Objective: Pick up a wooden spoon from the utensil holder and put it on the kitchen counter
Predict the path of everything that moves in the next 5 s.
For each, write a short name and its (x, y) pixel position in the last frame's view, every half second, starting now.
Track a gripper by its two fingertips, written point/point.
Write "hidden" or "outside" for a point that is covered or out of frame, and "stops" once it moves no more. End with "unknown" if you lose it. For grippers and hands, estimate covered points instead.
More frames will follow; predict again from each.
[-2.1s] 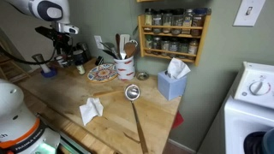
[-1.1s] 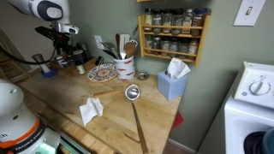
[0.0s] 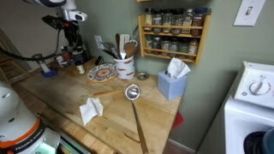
gripper: (80, 52)/(72, 47) (86, 45)/(81, 39) (90, 46)/(88, 41) (96, 46)/(95, 39) (111, 47)/(110, 37) (122, 50)/(121, 38) (126, 51)/(126, 43) (128, 48)/(128, 42) (130, 45)/(129, 43) (131, 46)/(131, 44) (130, 41)/(130, 40)

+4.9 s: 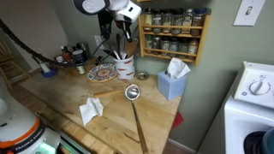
wooden spoon: (128, 56) (125, 48) (122, 40) (118, 33) (110, 26) (99, 24) (84, 33) (75, 46) (76, 60) (80, 68) (84, 71)
gripper: (131, 42)/(130, 41) (126, 37)/(126, 36) (120, 26)/(120, 25) (115, 19)/(114, 18) (106, 8)/(105, 7) (91, 7)/(91, 6) (78, 13)/(78, 12) (73, 28)/(73, 27) (78, 50)/(78, 48) (83, 62)/(82, 61) (84, 64)/(84, 62)

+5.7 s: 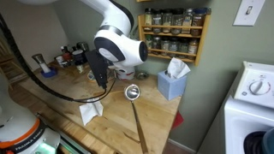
wooden spoon: (89, 74) (93, 79) (95, 81) (97, 83) (98, 84) (101, 86) (102, 86) (101, 87) stops
gripper: (91, 66)/(90, 65) (98, 73)/(97, 72) (103, 77)/(103, 76) (106, 80)/(104, 76) (110, 84)/(106, 72) (116, 88)/(110, 76) (115, 86)/(109, 73) (110, 81)/(104, 68) (110, 80)/(105, 67) (105, 72)/(100, 61) (95, 60)/(90, 54)

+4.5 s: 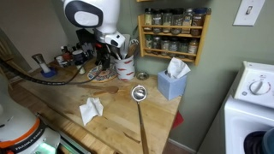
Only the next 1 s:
gripper: (104, 71)/(99, 60) (95, 60)/(89, 54) (94, 60)/(87, 56)

